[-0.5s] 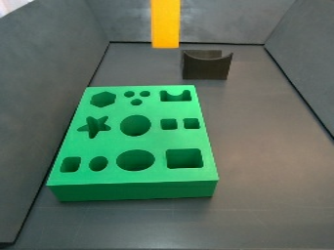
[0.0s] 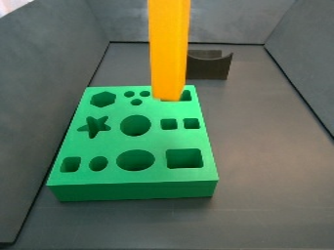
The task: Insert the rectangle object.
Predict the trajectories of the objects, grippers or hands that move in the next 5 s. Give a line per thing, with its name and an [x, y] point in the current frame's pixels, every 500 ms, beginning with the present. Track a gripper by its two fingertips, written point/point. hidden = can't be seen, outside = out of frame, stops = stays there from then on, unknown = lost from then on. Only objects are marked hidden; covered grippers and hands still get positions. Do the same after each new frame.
orange rectangular block: [169, 39] [170, 42] [170, 45] [179, 53] [194, 71] [195, 81] [194, 100] [197, 113] [182, 116] [179, 122] [196, 146]
green shape board: [136, 140] [136, 140] [136, 140] [136, 140] [136, 140] [136, 140] [136, 140] [136, 140] [136, 140] [136, 142] [142, 150]
robot gripper: outside outside [186, 23]/[161, 13] [193, 36]/[173, 23] [203, 63]/[188, 44] [199, 80]/[192, 58] [197, 98]/[194, 75] [199, 111]/[197, 88] [181, 113]/[181, 89] [176, 123]/[176, 98] [198, 159]/[197, 130]

